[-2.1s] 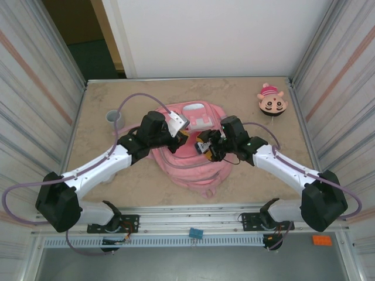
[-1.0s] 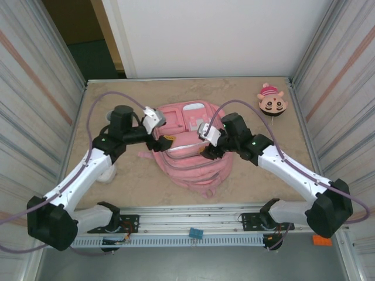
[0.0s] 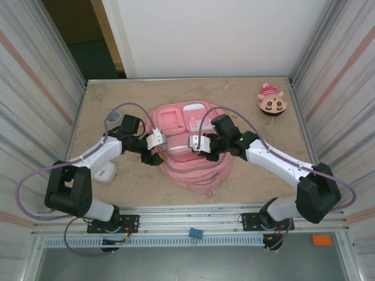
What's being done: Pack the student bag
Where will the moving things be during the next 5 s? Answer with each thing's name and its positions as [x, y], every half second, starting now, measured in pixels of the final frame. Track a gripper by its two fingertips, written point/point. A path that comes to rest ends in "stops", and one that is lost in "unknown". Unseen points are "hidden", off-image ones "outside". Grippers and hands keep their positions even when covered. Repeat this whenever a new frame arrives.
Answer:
robot's left gripper: [165, 147]/[167, 159] [169, 155]/[169, 156] [168, 160]/[168, 160] [167, 160]/[167, 160] [169, 161]/[169, 161] [176, 166]/[177, 168] [181, 156]/[187, 172] [182, 143]/[183, 161] [189, 158]/[189, 159] stops
robot's right gripper: [196, 151]/[196, 151] [196, 147]/[196, 146] [193, 148]/[200, 140] [190, 155]/[199, 160] [194, 156]/[196, 158] [193, 153]/[193, 153] [199, 147]/[199, 147] [205, 145]/[205, 145] [203, 144]/[207, 145] [219, 142]/[224, 142] [204, 163]/[211, 161]

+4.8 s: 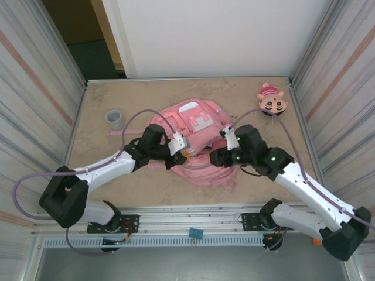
pink backpack: [195, 143] [195, 143] [196, 143] [195, 143] [193, 144] [193, 144] [194, 144] [193, 145] [192, 145] [188, 145] [186, 146]
robot's left gripper: [190, 157]/[191, 158] [190, 156]/[190, 157] [190, 156]/[190, 156] [185, 152]/[185, 154] [165, 153]/[174, 151] [173, 157]/[175, 156] [164, 130]/[166, 127] [170, 160]/[176, 154] [177, 161]/[179, 158] [163, 152]/[164, 150] [158, 140]/[169, 141]
robot's right gripper: [209, 156]/[215, 155] [198, 162]/[206, 159] [196, 158]/[197, 157] [209, 153]/[210, 153] [205, 159]/[205, 159] [198, 165]/[198, 165] [191, 167]/[192, 167] [190, 167]/[190, 167] [189, 167]/[190, 167] [209, 155]/[209, 155] [207, 156]/[207, 156]

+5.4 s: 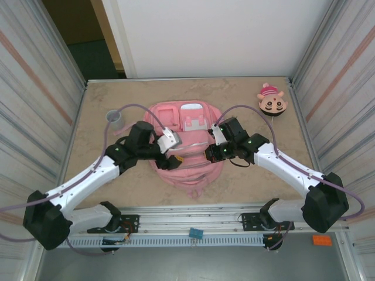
pink backpack: [185, 146] [185, 146] [185, 146] [185, 146] [185, 146] [185, 146] [184, 146] [183, 145] [188, 139] [195, 132] [197, 131]
robot's left gripper: [178, 146]/[184, 160] [191, 146]/[193, 159] [199, 154]/[199, 155] [198, 152]/[198, 153] [199, 153]/[199, 154] [198, 155]/[198, 156] [192, 144]/[196, 159] [152, 150]/[169, 152] [156, 161]/[170, 163] [167, 141]/[182, 143] [129, 120]/[152, 123]
robot's right gripper: [206, 156]/[206, 156] [205, 156]/[205, 156] [206, 155]/[206, 155] [210, 152]/[211, 152] [214, 147]/[214, 147] [213, 143]/[213, 143] [213, 135]/[225, 137] [203, 145]/[215, 147] [205, 155]/[214, 158] [215, 143]/[224, 146] [237, 116]/[259, 120]

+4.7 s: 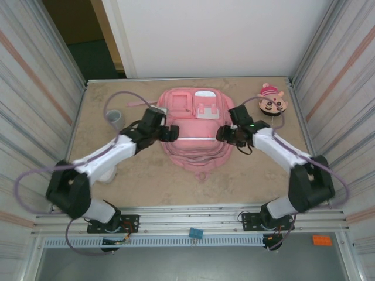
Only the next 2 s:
robot's left gripper: [159, 128]/[176, 130] [119, 134]/[142, 137] [112, 142]/[132, 143] [113, 130]/[133, 131] [115, 131]/[134, 132]
robot's right gripper: [220, 137]/[231, 140] [248, 126]/[270, 128] [246, 138]/[265, 139] [249, 131]/[268, 132] [249, 131]/[268, 132]

